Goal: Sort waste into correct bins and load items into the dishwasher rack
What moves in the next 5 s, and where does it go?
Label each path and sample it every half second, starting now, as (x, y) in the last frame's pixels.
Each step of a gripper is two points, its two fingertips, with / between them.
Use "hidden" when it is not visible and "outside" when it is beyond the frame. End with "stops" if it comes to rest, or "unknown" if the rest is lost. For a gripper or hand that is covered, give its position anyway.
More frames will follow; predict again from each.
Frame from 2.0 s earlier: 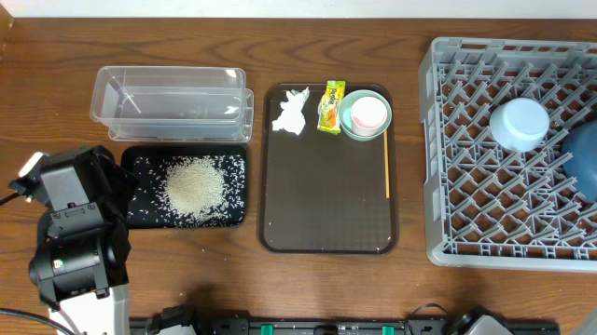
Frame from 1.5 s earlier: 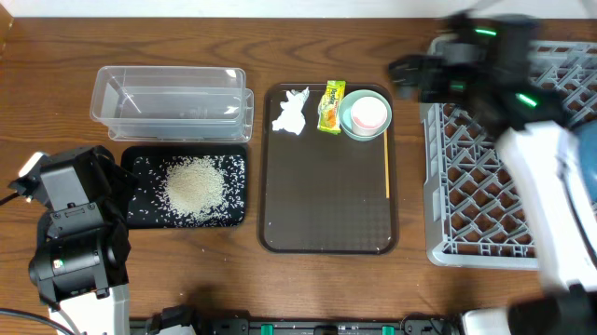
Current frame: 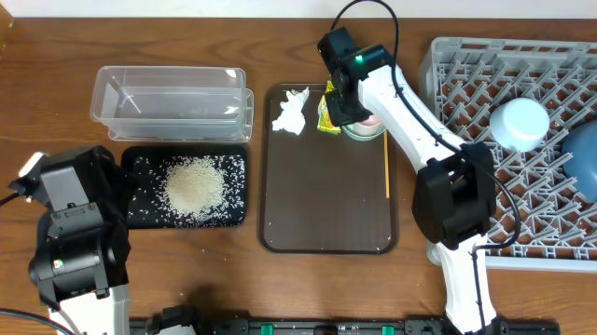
pink cup: (368, 114) (384, 84) (497, 100) (485, 137) (500, 154) (505, 158) (512, 171) hidden hidden hidden hidden
right gripper: (349, 113)/(361, 112) (367, 83)/(373, 85) (504, 83)/(509, 90) (501, 124)/(502, 130) (518, 148)/(516, 154) (524, 154)/(526, 162) (547, 170)/(553, 191) (490, 144)/(500, 163) (413, 107)/(425, 121) (361, 91)/(375, 99) (346, 105)/(360, 108)

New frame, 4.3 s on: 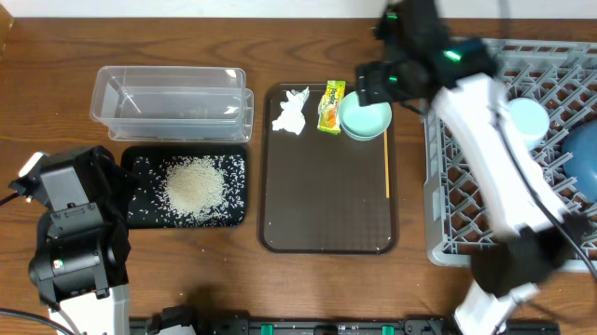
mint green bowl: (365, 115) (365, 115) (365, 115) (397, 103) (438, 87) (479, 71) (470, 109) (461, 143) (476, 150) (486, 156) (509, 159)
right gripper: (367, 86)/(381, 96) (352, 100)/(366, 104) (338, 114)/(351, 113) (372, 102)/(383, 102) (418, 83)/(426, 87) (465, 65)/(470, 72) (467, 99)/(469, 105) (468, 133)/(468, 138) (491, 141)/(489, 147) (500, 146)/(498, 151) (521, 150)/(520, 155)

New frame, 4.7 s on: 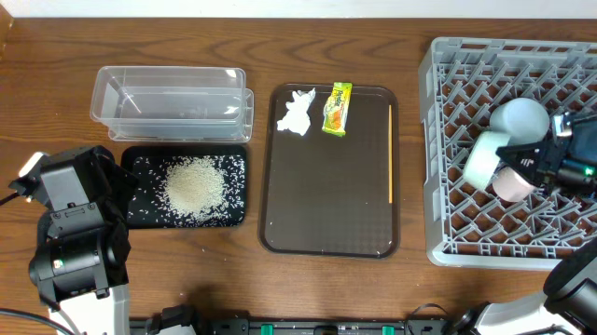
mint green bowl: (486, 160) (524, 158) (561, 156) (569, 162) (565, 173) (563, 188) (558, 204) (555, 211) stops
right gripper: (498, 149)/(496, 154) (535, 151)/(536, 156) (573, 154)/(576, 159) (577, 162)/(580, 168) (570, 175)/(572, 181) (571, 184)/(573, 190) outside (558, 172)/(571, 197) (555, 182)/(570, 212) (555, 194)/(572, 228) (562, 183)/(575, 213)

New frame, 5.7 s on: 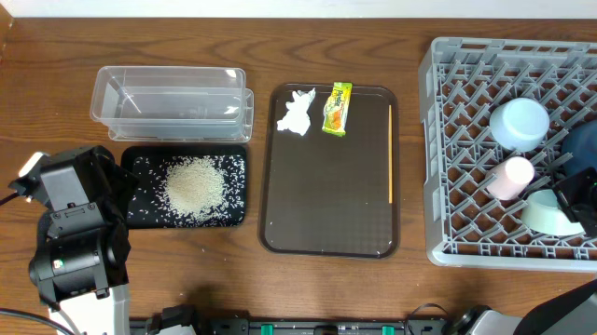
wooden chopstick: (390, 154) (390, 154) (390, 154) (390, 154) (390, 154) (390, 154) (390, 154) (388, 155) (383, 155) (379, 156) (398, 123)
right gripper: (553, 187)/(570, 220) (557, 196)/(574, 231) (497, 152)/(510, 181) (398, 112)/(420, 119) (368, 116)/(398, 116) (368, 123)/(396, 122) (370, 127)/(395, 127) (372, 131)/(391, 130) (373, 133)/(382, 132) (375, 135)/(381, 134) (397, 101)/(402, 101)

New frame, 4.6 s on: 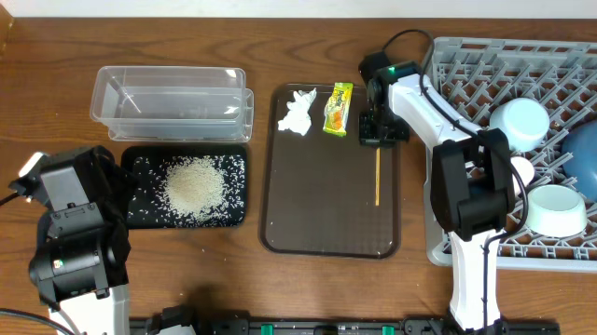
wooden chopstick: (378, 156) (403, 114) (472, 82) (442, 100) hidden hidden hidden hidden hidden hidden hidden
left gripper: (129, 173)/(136, 183) (129, 173)/(136, 183) (129, 173)/(136, 183) (129, 173)/(136, 183) (129, 173)/(136, 183) (129, 173)/(136, 183) (129, 173)/(136, 183) (129, 173)/(136, 183) (129, 173)/(136, 183) (132, 170)/(139, 180) (161, 159)/(171, 167)
right gripper: (376, 135)/(382, 135) (402, 93)/(408, 93) (471, 65)/(477, 65) (455, 67)/(474, 71) (431, 76)/(457, 80) (346, 76)/(372, 78) (326, 86)/(350, 89) (328, 78)/(353, 81) (470, 50)/(488, 61) (525, 69)/(541, 81) (529, 72)/(545, 83)

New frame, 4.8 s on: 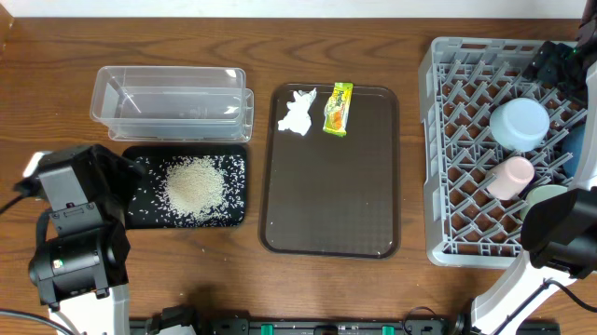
yellow snack wrapper: (338, 109) (338, 109) (338, 109) (338, 109) (338, 109) (338, 109) (338, 109) (337, 108) hidden hidden (183, 100)
left gripper: (136, 165)/(143, 174) (197, 149)/(213, 156) (258, 134)/(283, 138) (302, 119)/(332, 123) (320, 105)/(349, 114) (326, 106)/(352, 116) (332, 110)/(345, 116) (336, 110)/(341, 114) (274, 66)/(280, 69) (215, 69)/(220, 73) (183, 76)/(183, 91)

